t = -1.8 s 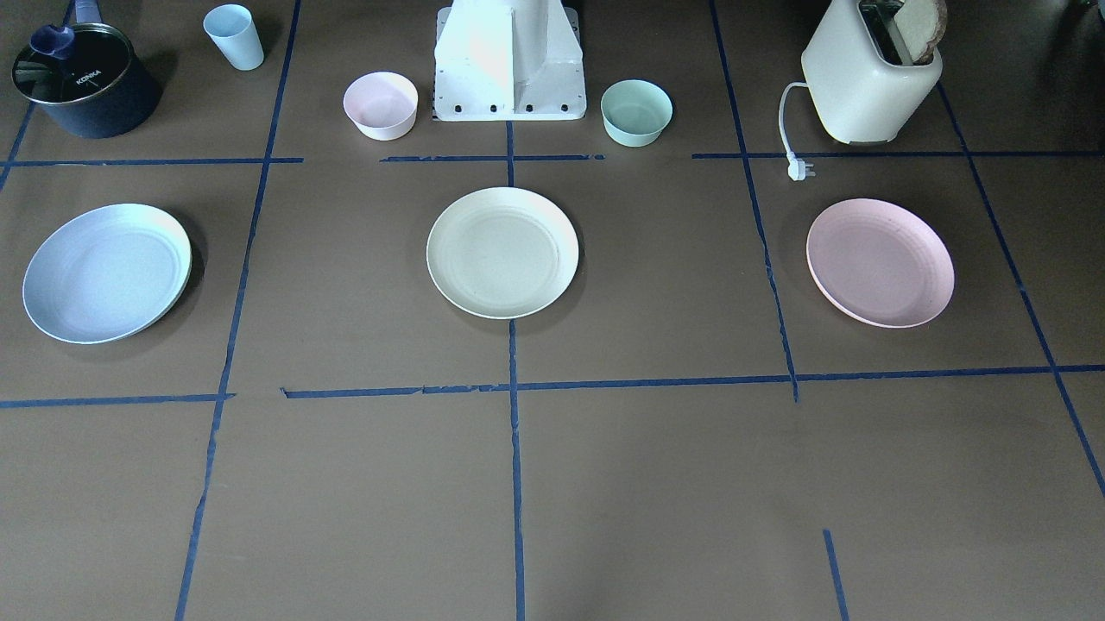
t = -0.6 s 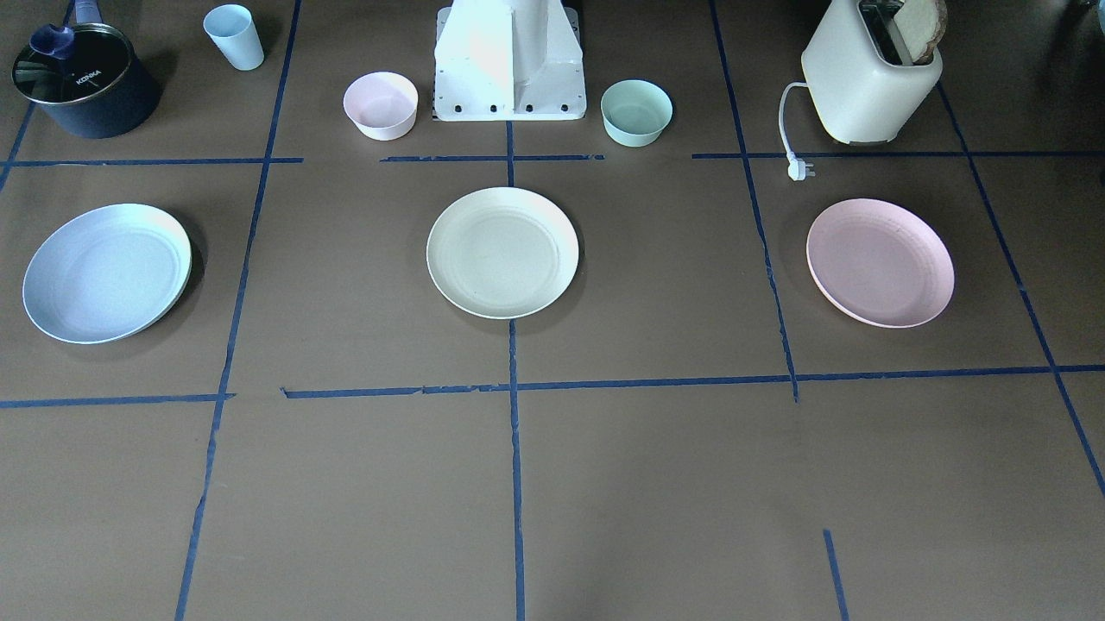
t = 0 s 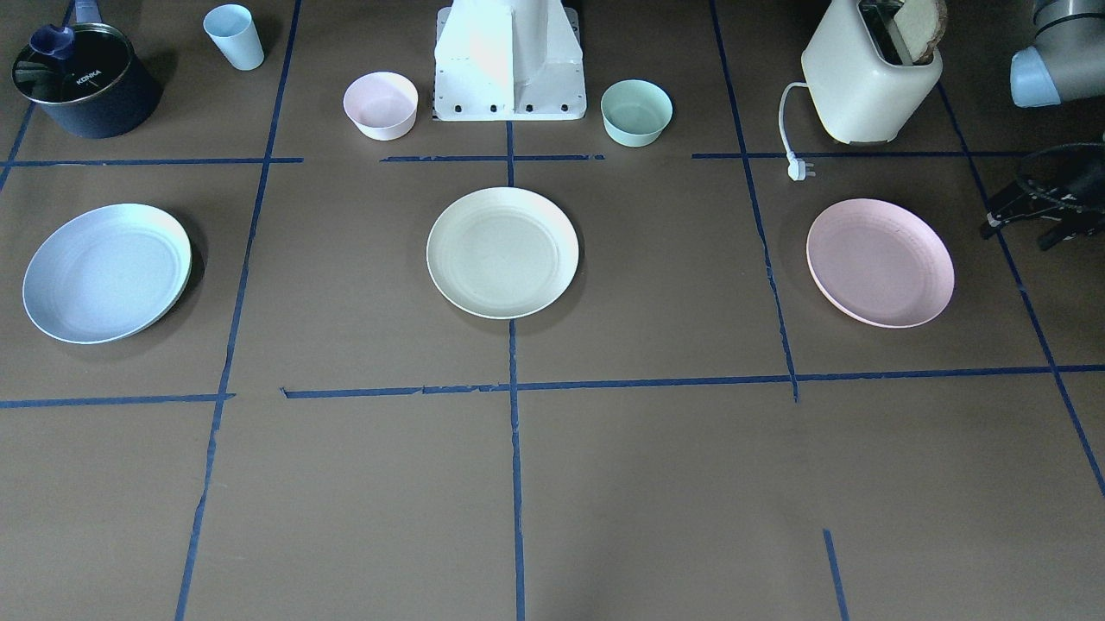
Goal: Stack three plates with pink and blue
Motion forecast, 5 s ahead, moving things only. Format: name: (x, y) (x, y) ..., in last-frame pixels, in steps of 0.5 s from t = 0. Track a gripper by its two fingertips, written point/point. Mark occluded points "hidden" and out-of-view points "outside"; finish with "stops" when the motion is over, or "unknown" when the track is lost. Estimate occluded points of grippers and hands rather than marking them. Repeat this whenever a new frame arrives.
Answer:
pink plate: (881, 262) (881, 262) (868, 264) (828, 269) (789, 275) (666, 286) (567, 268) (510, 244) (506, 246) stops
robot's left gripper: (1037, 246)/(982, 235) (976, 271)/(928, 268) (948, 274)/(929, 273) (933, 271)/(929, 271) (869, 269)/(867, 268) (744, 287)/(742, 287) (613, 258)/(610, 257) (578, 237)/(575, 237) (612, 245)/(575, 239) (810, 296)/(751, 280) (1083, 246)/(1023, 227)

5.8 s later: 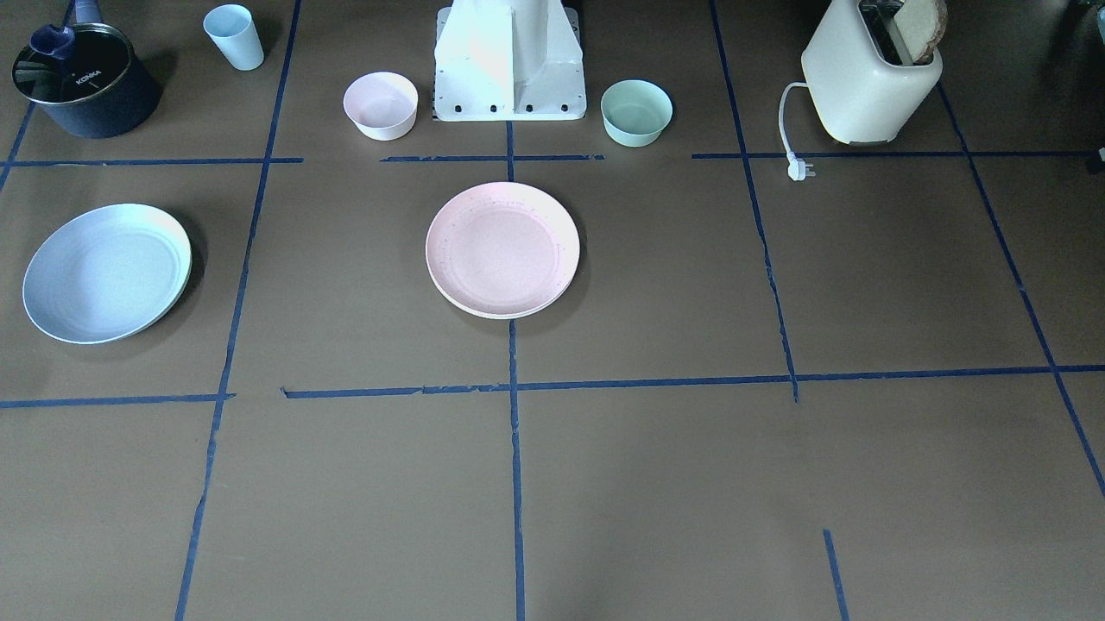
light blue plate: (107, 273) (107, 273) (118, 273) (154, 274) (190, 275) (246, 272) (370, 254) (493, 237) (498, 240) stops
robot's left gripper: outside/(1085, 170) outside/(1085, 165) outside/(1083, 164) outside/(1083, 164) outside/(1082, 164) outside/(1080, 164) outside/(1073, 166) outside/(1073, 166) outside/(1073, 166) outside/(1066, 167) outside/(1050, 162)
robot's right gripper: outside (4, 284)/outside (56, 287)/(6, 291) (53, 281)/(41, 282) (67, 270)/(64, 271) (169, 270)/(167, 270) (343, 249)/(341, 249) (426, 226)/(423, 226) (433, 229)/(406, 229) (349, 267)/(288, 267) (120, 306)/(40, 315)

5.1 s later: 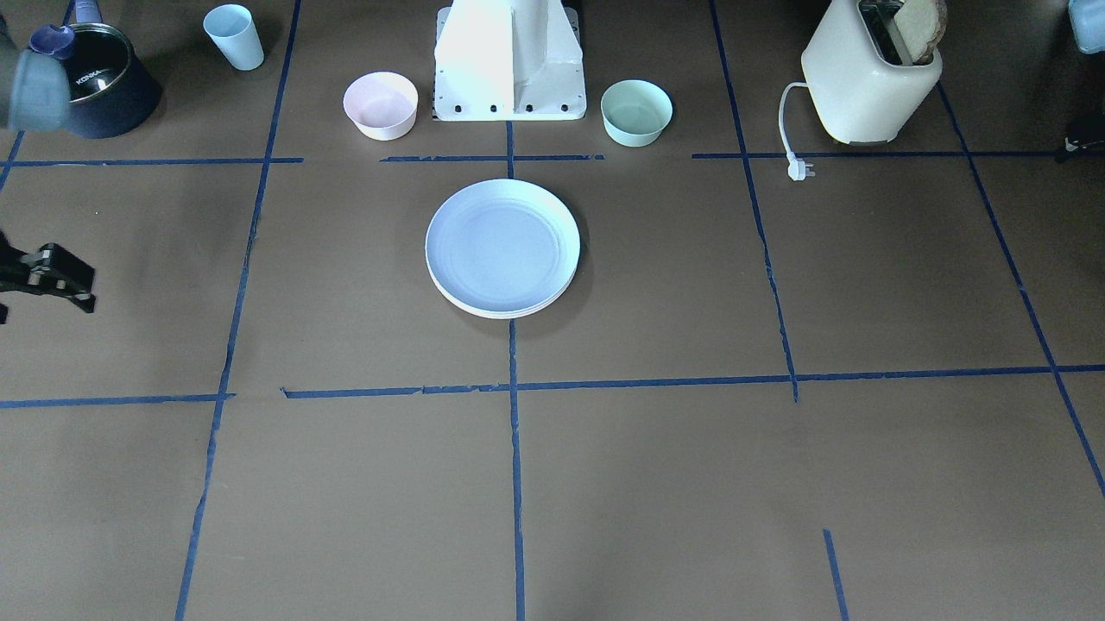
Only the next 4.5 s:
robot's left gripper: outside/(1054, 160) outside outside stops
robot's right gripper: (94, 307)/(12, 317) outside outside outside outside stops

